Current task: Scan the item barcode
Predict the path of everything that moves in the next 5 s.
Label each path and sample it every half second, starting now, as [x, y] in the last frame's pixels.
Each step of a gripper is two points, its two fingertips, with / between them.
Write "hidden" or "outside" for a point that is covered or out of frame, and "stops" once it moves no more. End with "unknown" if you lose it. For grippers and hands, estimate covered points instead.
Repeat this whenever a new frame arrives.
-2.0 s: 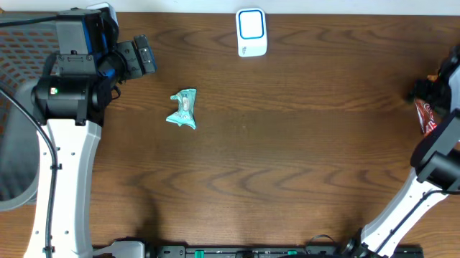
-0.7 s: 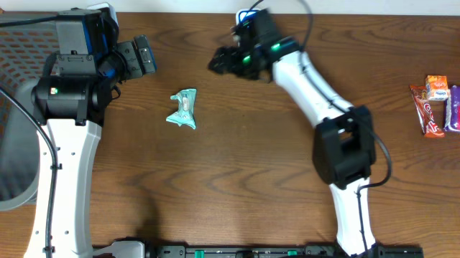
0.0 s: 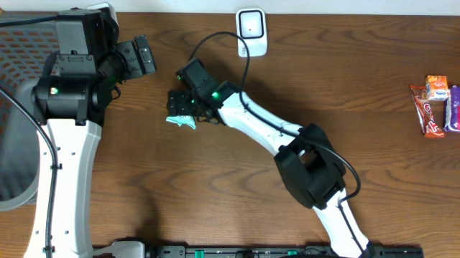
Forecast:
teal snack packet: [183, 109] [185, 109] [195, 107] [228, 90] [245, 79] [254, 46] [255, 20] [298, 31] [374, 56] [396, 77] [417, 98]
robot's right gripper: [168, 106]/[195, 107] [177, 109]/[196, 110] [195, 107]/[197, 107] [233, 84]/[235, 86] [243, 80]/[244, 82] [265, 42]/[267, 43] [254, 13]/[257, 13] [285, 24]/[288, 25] [397, 62]/[401, 63] [452, 94]/[455, 95] [457, 97]/outside

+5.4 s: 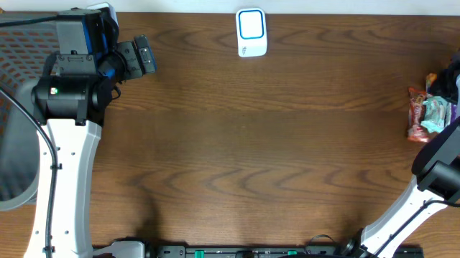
robot's right gripper: [442, 92]/outside [449, 69]/outside [377, 53]/[414, 71] [329, 84]/[370, 88] [324, 115]/[362, 119] [323, 125]/[360, 130] [325, 125]/[361, 129] [327, 135]/[363, 137] [336, 139]/[372, 143] [341, 143]/[378, 148] [336, 145]/[376, 146]

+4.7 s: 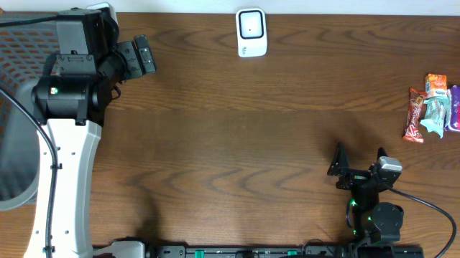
robot's left gripper: [105, 55]/[147, 47] [105, 55]/[147, 47] [105, 55]/[147, 47] [105, 55]/[147, 47] [105, 55]/[147, 47] [105, 55]/[147, 47] [105, 55]/[147, 47] [105, 55]/[147, 47] [105, 54]/[147, 47] [105, 57]/[148, 51] [117, 55]/[158, 54]

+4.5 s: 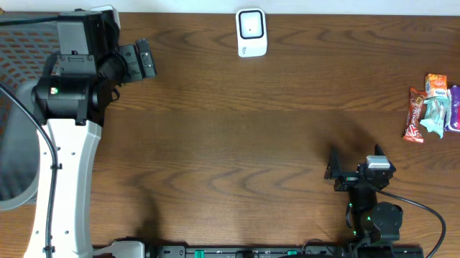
robot's left gripper: [105, 57]/[148, 51] [117, 55]/[158, 54] [130, 69]/[173, 79] [133, 97]/[175, 108] [131, 116]/[173, 128] [131, 124]/[173, 136] [131, 133]/[173, 143] [131, 136]/[171, 144] [128, 144]/[166, 148] [124, 147]/[161, 147] [124, 146]/[161, 147]

